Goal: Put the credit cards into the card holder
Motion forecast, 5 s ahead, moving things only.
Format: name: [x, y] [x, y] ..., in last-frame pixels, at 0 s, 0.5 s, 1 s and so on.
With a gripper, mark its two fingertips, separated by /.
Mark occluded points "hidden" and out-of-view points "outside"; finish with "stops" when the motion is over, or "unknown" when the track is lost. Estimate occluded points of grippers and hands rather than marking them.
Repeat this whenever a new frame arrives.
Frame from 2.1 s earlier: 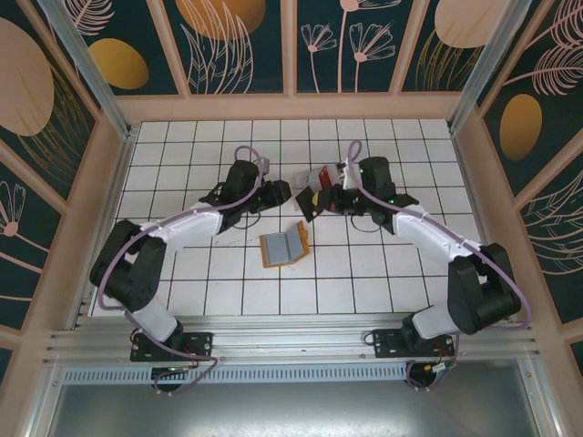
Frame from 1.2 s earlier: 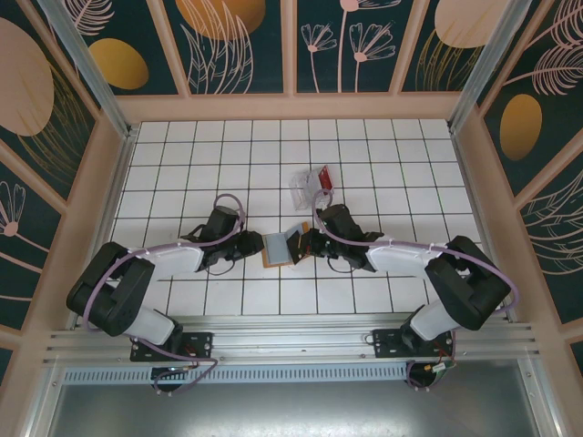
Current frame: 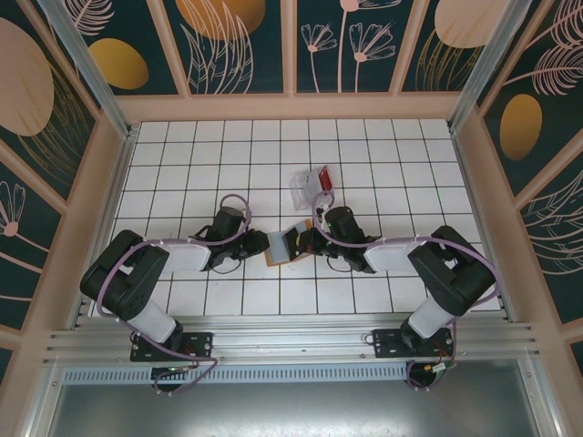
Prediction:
robot's left gripper: [262, 245]/[268, 243] [263, 245]/[269, 242] [264, 244]/[269, 242] [264, 244]/[269, 242] [264, 244]/[270, 242] [264, 244]/[269, 242] [263, 244]/[269, 242] [258, 251]/[265, 248] [260, 258]/[268, 255] [264, 260]/[268, 258] [266, 262]/[266, 261]
robot's right gripper: [299, 240]/[300, 240] [298, 237]/[299, 237] [297, 238]/[297, 238] [293, 240]/[293, 240] [297, 246]/[303, 246] [296, 249]/[300, 249] [296, 250]/[296, 250] [297, 249]/[301, 249] [300, 255]/[306, 256] [298, 257]/[304, 258] [294, 266]/[300, 266]

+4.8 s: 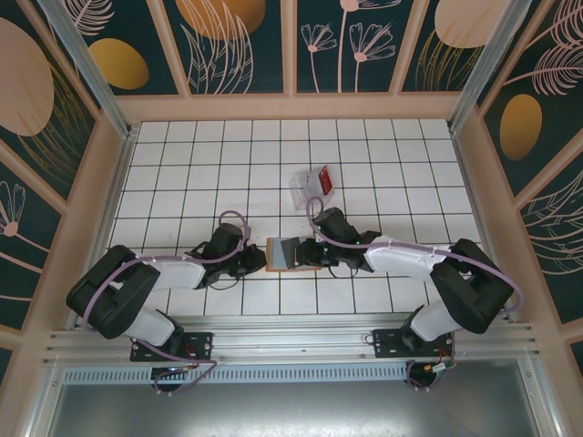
black credit card: [291, 253] [292, 252] [289, 246] [287, 241] [287, 242] [286, 243] [284, 244] stops
robot's left gripper: [265, 262]/[267, 261] [266, 261]/[266, 261] [266, 261]/[267, 261] [266, 261]/[267, 261] [260, 262]/[266, 260] [264, 260]/[270, 258] [266, 260]/[271, 258] [255, 259]/[262, 256] [263, 253]/[267, 251] [260, 252]/[266, 250] [253, 220]/[260, 218]
robot's right gripper: [298, 257]/[304, 257] [294, 271]/[299, 272] [286, 264]/[292, 265] [285, 258]/[291, 258] [299, 236]/[305, 237] [296, 245]/[303, 246] [292, 250]/[299, 250] [293, 236]/[299, 236] [284, 242]/[291, 242] [285, 238]/[292, 238] [314, 233]/[321, 233]

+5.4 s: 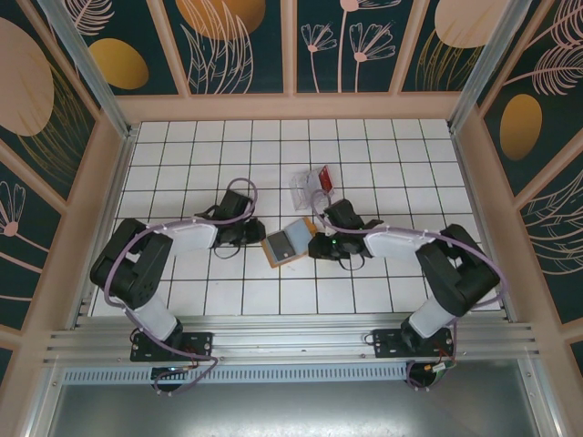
orange card holder wallet: [291, 242] [274, 240] [268, 239] stops
robot's left gripper: [257, 235]/[263, 233] [261, 260]/[267, 259] [276, 260]/[283, 259] [274, 213]/[287, 210] [283, 188]/[296, 185] [290, 192]/[302, 189] stops
robot's right gripper: [311, 252]/[317, 253] [284, 227]/[290, 227] [272, 224]/[278, 223] [305, 170]/[319, 169] [327, 180]/[342, 179] [325, 179]/[340, 177] [328, 177]/[341, 176] stops

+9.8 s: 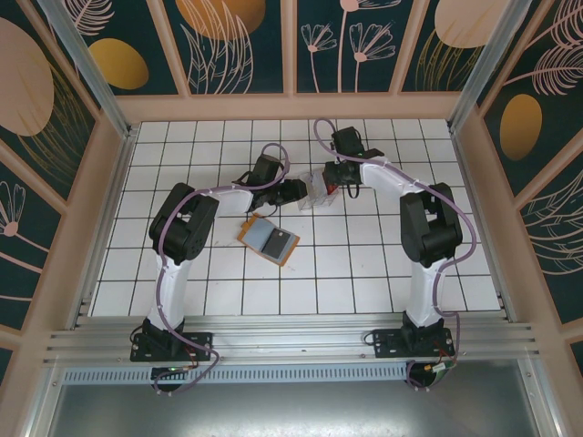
red credit card: [330, 180] [330, 180] [330, 180] [330, 180] [330, 180] [330, 180] [330, 180] [331, 180] [331, 180] [329, 182] [314, 203]
robot's left gripper: [294, 195]/[305, 192] [294, 195]/[305, 192] [294, 195]/[305, 192] [294, 195]/[305, 192] [294, 195]/[305, 192] [294, 195]/[305, 192] [294, 195]/[305, 192] [295, 195]/[305, 192] [295, 195]/[305, 192] [295, 195]/[305, 191] [274, 187]/[286, 184]
robot's right gripper: [331, 176]/[342, 176] [334, 174]/[342, 174] [330, 176]/[340, 176] [329, 180]/[340, 179] [330, 180]/[339, 179] [332, 178]/[336, 178] [332, 178]/[339, 178] [335, 177]/[339, 176] [335, 175]/[336, 174] [337, 171]/[338, 171] [326, 189]/[326, 189]

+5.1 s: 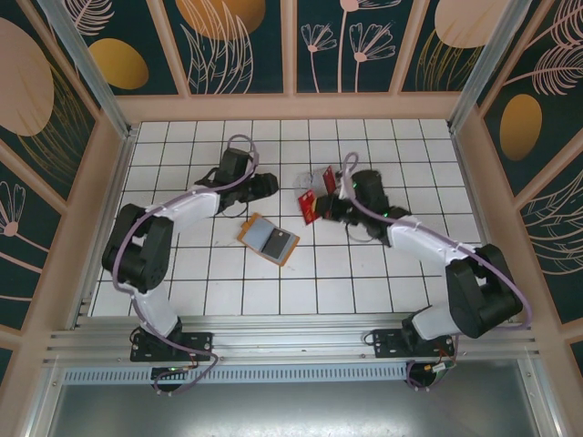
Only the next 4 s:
red credit card: [311, 207] [284, 244] [279, 241] [275, 241] [270, 241] [269, 241] [268, 242] [269, 243] [264, 245]
robot's left gripper: [263, 189]/[276, 185] [241, 233]/[252, 230] [242, 239]/[250, 237] [243, 240]/[250, 238] stops
robot's right gripper: [314, 205]/[315, 205] [288, 242]/[288, 242] [284, 239]/[285, 240] [279, 236]/[280, 237] [274, 239]/[275, 240] [272, 240]/[272, 241] [271, 239]/[280, 241] [274, 234]/[279, 235] [269, 239]/[274, 240]

